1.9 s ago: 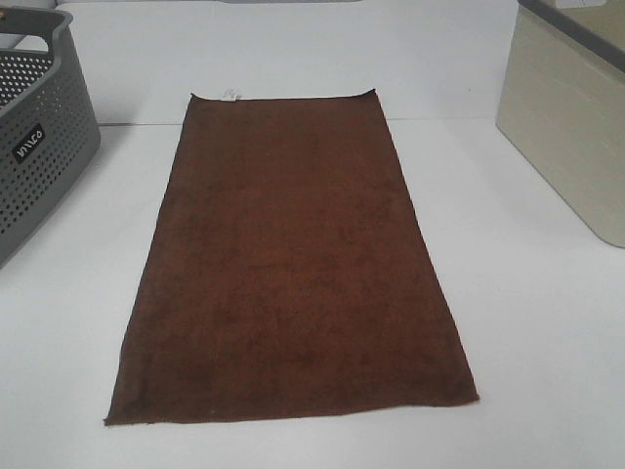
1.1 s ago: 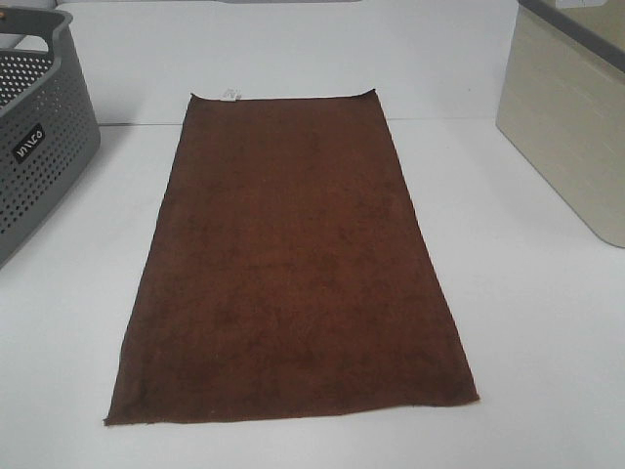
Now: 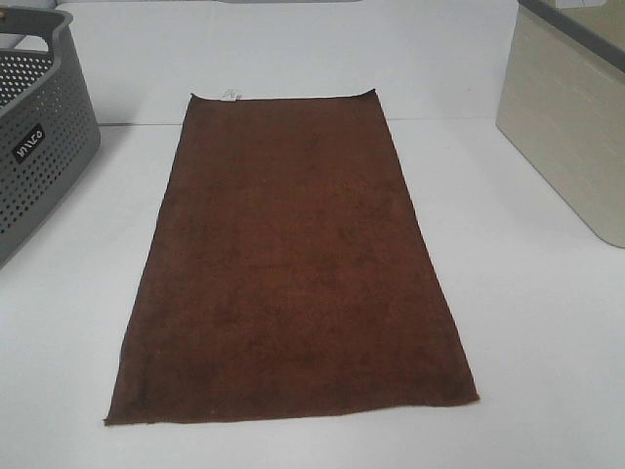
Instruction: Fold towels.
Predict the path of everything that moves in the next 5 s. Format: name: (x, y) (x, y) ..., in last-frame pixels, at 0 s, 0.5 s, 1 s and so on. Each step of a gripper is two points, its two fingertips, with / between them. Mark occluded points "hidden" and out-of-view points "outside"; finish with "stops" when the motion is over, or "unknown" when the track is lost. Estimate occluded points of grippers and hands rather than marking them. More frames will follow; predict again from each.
brown towel: (289, 272) (289, 272) (289, 272) (289, 272) (289, 272) (289, 272) (289, 272) (289, 272) (289, 281) (290, 298) (288, 289)
left gripper: outside outside outside outside outside (80, 341)/(20, 371) (124, 333)/(76, 365) (167, 325)/(134, 356) (158, 342)/(135, 366) (126, 377)/(115, 391) (108, 361)/(105, 368)
right gripper: outside outside outside outside outside (520, 318)/(596, 336) (492, 333)/(561, 352) (433, 339)/(487, 357) (419, 354)/(455, 368) (448, 391)/(464, 400) (455, 366)/(459, 373)

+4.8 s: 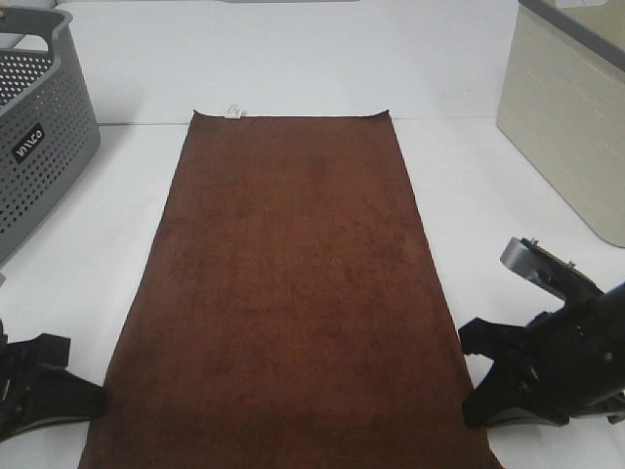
brown towel: (290, 309) (286, 258) (280, 213) (280, 181) (287, 177) (290, 182) stops
left gripper: (106, 399)/(103, 406) (110, 304)/(107, 311) (119, 192)/(116, 198) (143, 118)/(140, 123) (180, 104)/(164, 113) (199, 99)/(167, 115) (198, 106)/(160, 125) (189, 130)/(147, 152) (176, 181)/(130, 202) (187, 199)/(143, 216) (197, 200)/(156, 216)
right gripper: (465, 412)/(469, 419) (440, 297)/(443, 303) (414, 175)/(418, 180) (395, 107)/(399, 112) (384, 105)/(396, 110) (369, 111)/(406, 122) (369, 125)/(418, 142) (379, 149)/(430, 170) (390, 180)/(441, 201) (386, 179)/(436, 197) (381, 194)/(425, 212)

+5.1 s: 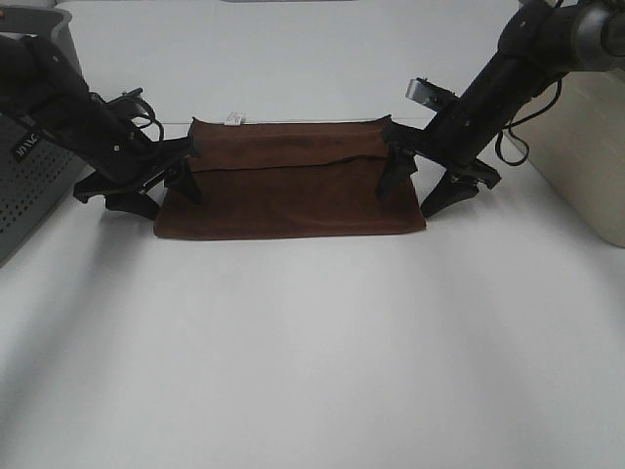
brown towel: (290, 182) (288, 200) (286, 218) (284, 227) (278, 191) (274, 181) stops
left gripper: (198, 200)/(158, 216) (180, 223)/(152, 233) (163, 246)/(146, 251) (151, 250)/(143, 251) (148, 181)/(142, 184) (152, 157)/(146, 161) (180, 153)/(142, 167) (174, 157)/(119, 176) (175, 171)/(122, 190) (179, 185)/(149, 196) (173, 186)/(161, 191)
right gripper: (380, 196)/(424, 214) (393, 226)/(425, 236) (406, 255)/(426, 257) (416, 264)/(425, 261) (407, 189)/(413, 189) (395, 172)/(401, 173) (375, 170)/(415, 182) (371, 157)/(430, 171) (372, 153)/(433, 166) stops

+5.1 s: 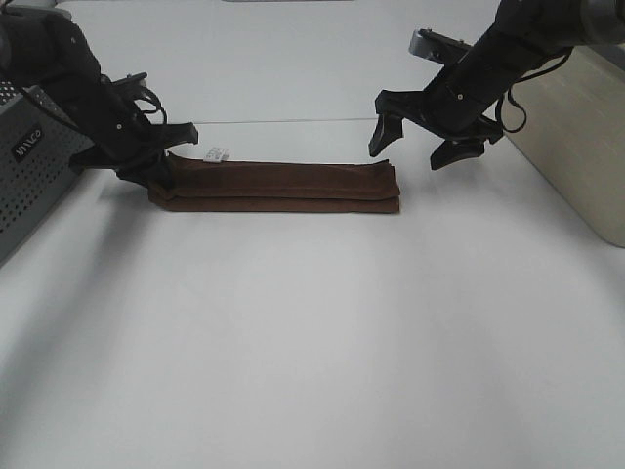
brown towel: (273, 186) (277, 173) (315, 176) (318, 179) (321, 181) stops
left gripper: (171, 184)/(161, 189) (203, 125)/(193, 126) (327, 140)/(316, 141) (312, 88)/(276, 106) (276, 55)/(225, 83) (243, 59)/(192, 85) (207, 62)/(150, 79) (167, 52)/(103, 52) (90, 51)/(24, 44) outside outside
right gripper: (372, 153)/(433, 166) (373, 154)/(436, 168) (385, 136)/(452, 150) (359, 116)/(420, 139) (328, 97)/(379, 130) (319, 129)/(367, 164) (325, 123)/(376, 156) (371, 103)/(435, 128) (456, 111)/(539, 122) outside outside

